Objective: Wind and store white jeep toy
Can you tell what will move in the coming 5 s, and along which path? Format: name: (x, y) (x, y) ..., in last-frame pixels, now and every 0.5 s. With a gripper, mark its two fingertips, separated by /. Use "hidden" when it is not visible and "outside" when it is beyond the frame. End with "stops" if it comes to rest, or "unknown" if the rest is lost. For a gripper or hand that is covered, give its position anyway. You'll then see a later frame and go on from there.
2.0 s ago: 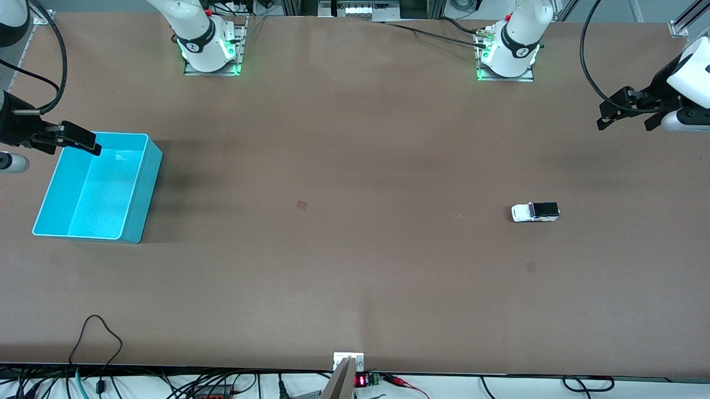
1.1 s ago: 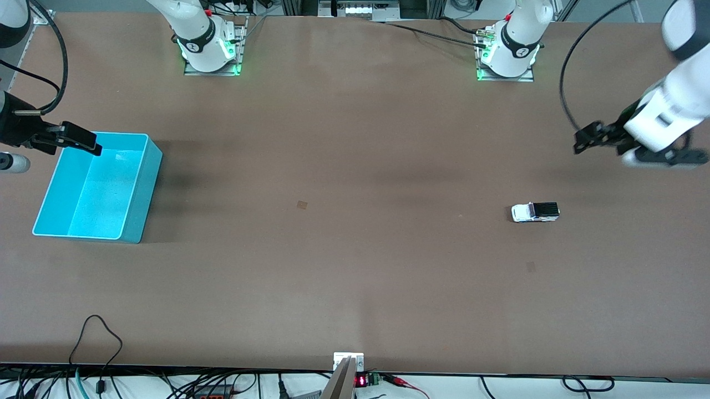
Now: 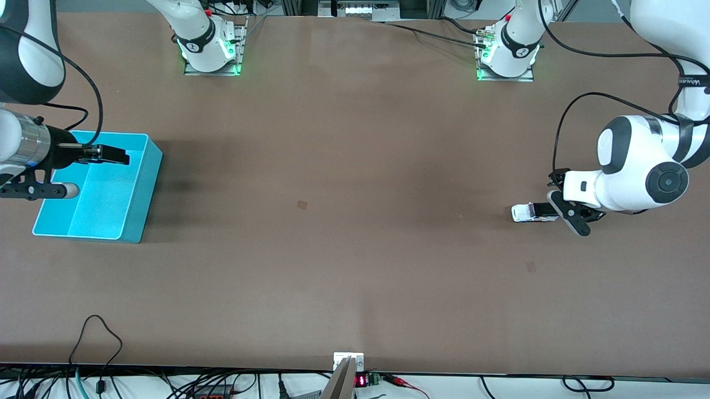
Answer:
robot's left gripper: (551, 184)/(571, 209) (547, 194)/(553, 224) (542, 198)/(545, 227) (540, 194)/(543, 222) (539, 196)/(541, 220) (538, 200)/(539, 218) (538, 201)/(538, 217) (538, 196)/(539, 211) stops
robot's right gripper: (89, 159)/(126, 160) (95, 153)/(132, 153) (97, 152)/(133, 152) (98, 152)/(135, 153) stops

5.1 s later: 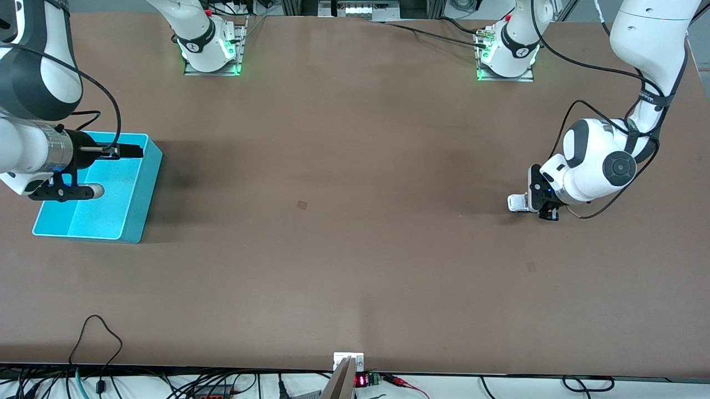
white toy jeep: (531, 202) (531, 202) (532, 202) (543, 203) (555, 203) (566, 202) (580, 202) (591, 202) (596, 202) (577, 202) (530, 201)
robot's left gripper: (535, 195)/(535, 210) (535, 195)/(536, 210) (535, 195)/(536, 210) (545, 195)/(547, 210) (558, 194)/(559, 209) (569, 194)/(571, 209) (584, 194)/(585, 209) (597, 194)/(598, 209) (600, 194)/(602, 209) (587, 190)/(586, 216) (586, 188)/(583, 217)

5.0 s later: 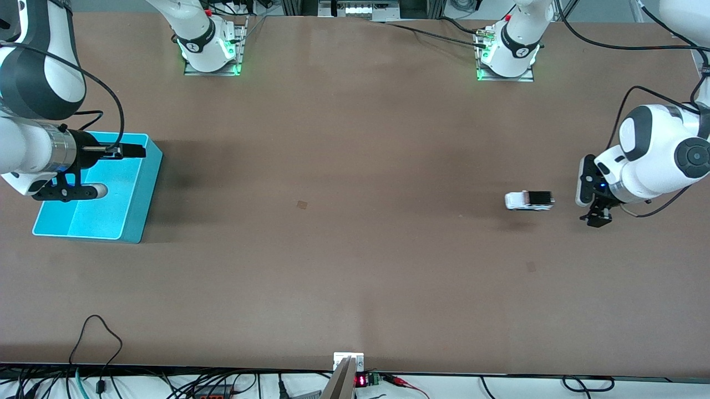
white toy jeep: (529, 201) (457, 199) (377, 197) (299, 196) (221, 194) (174, 193) stops
robot's left gripper: (586, 188)/(583, 217) (567, 198)/(565, 227) (565, 209)/(563, 239) (549, 215)/(557, 246) (556, 208)/(582, 236) (559, 204)/(593, 220) (588, 206)/(626, 208) (603, 187)/(645, 185) (612, 176)/(655, 174) (614, 173)/(657, 171) (607, 163)/(650, 162)
robot's right gripper: (106, 153)/(142, 153) (106, 153)/(142, 153) (106, 151)/(142, 150) (107, 149)/(143, 148) (114, 152)/(149, 145) (130, 162)/(162, 147) (151, 173)/(173, 147) (164, 186)/(175, 157) (171, 192)/(178, 164) (172, 199)/(176, 172) (174, 204)/(179, 177)

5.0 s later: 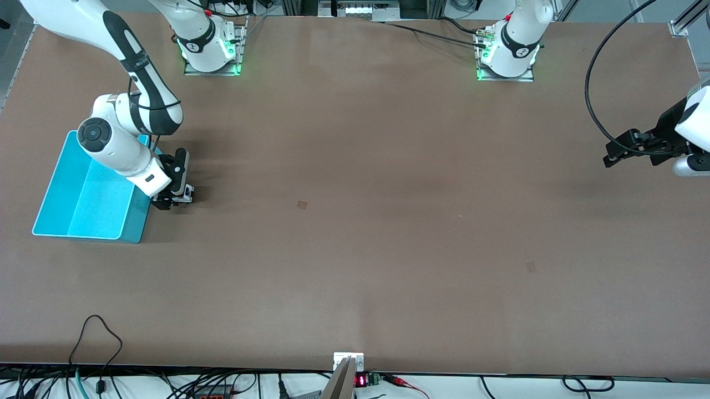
white toy jeep: (172, 193) (172, 193) (169, 194) (180, 197) (167, 192) (125, 171) (109, 161) (108, 166) (111, 168) (113, 170) (115, 171)
robot's right gripper: (174, 204)/(179, 177) (177, 205)/(181, 181) (173, 201)/(176, 186) (185, 207)/(191, 193) (161, 202)/(174, 189) (110, 178)/(128, 170) (99, 172)/(117, 168) (99, 175)/(115, 174) (102, 176)/(118, 175) (104, 178)/(120, 177) (88, 181)/(117, 180)

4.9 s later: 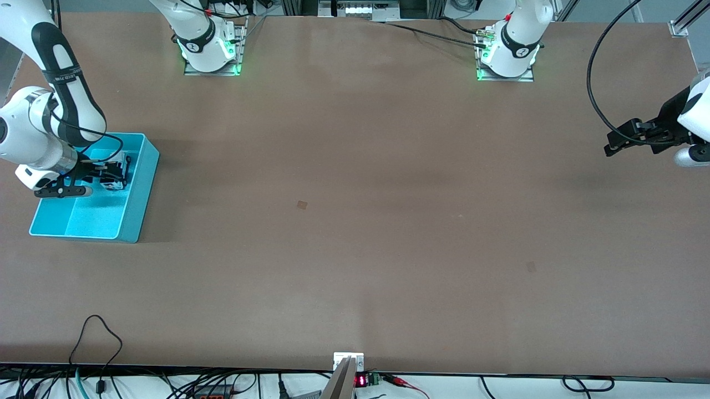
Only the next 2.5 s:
robot's right gripper: (92, 180)/(120, 179) (74, 181)/(106, 178) (34, 167)/(75, 161) (39, 121)/(82, 113) (40, 121)/(83, 114) (50, 125)/(92, 117)

